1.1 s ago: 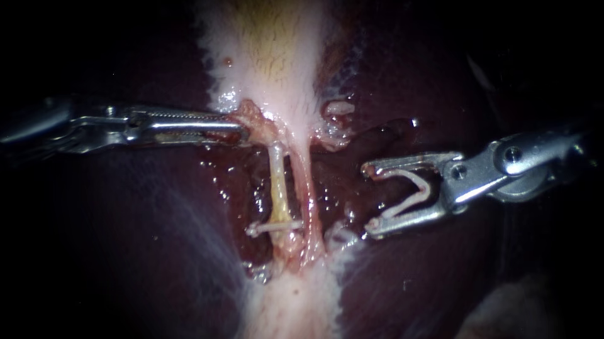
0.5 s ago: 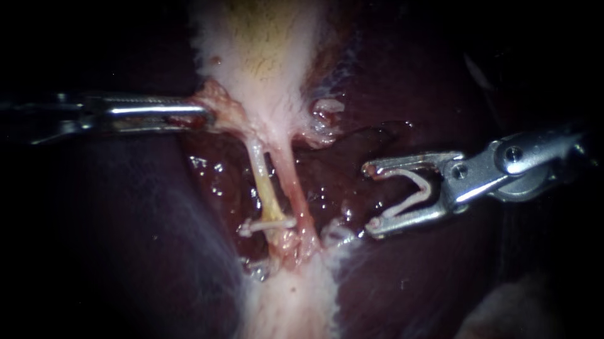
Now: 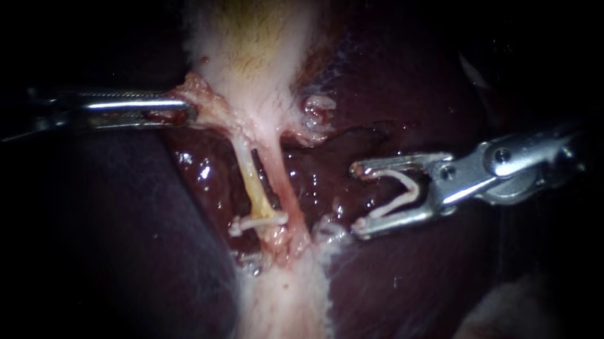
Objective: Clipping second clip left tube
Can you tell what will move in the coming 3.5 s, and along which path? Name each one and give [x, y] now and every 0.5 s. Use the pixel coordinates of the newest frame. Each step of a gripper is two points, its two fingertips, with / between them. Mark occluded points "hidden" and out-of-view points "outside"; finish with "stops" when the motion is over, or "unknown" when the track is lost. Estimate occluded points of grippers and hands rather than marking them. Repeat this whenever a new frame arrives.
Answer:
white surgical clip: [391, 195] [325, 210] [303, 209] [280, 211] [263, 225] [252, 242] [245, 246] [241, 249]
white surgical clip: [259, 223] [261, 224] [261, 225] [260, 225] [257, 230] [251, 239] [247, 247] [245, 251]
yellowish tube: [253, 186] [254, 188] [254, 189] [254, 190] [252, 193] [248, 200] [247, 204] [246, 207]
left gripper: [194, 107]/[192, 121] [198, 113]/[195, 125] [199, 116]/[196, 128] [200, 119]/[198, 131] stops
right gripper: [351, 169]/[354, 233] [293, 186]/[286, 243] [283, 184]/[267, 236] [267, 187]/[250, 241] [250, 200]/[234, 255] [231, 222]/[219, 269] [217, 238]/[212, 265] [210, 248]/[208, 262]

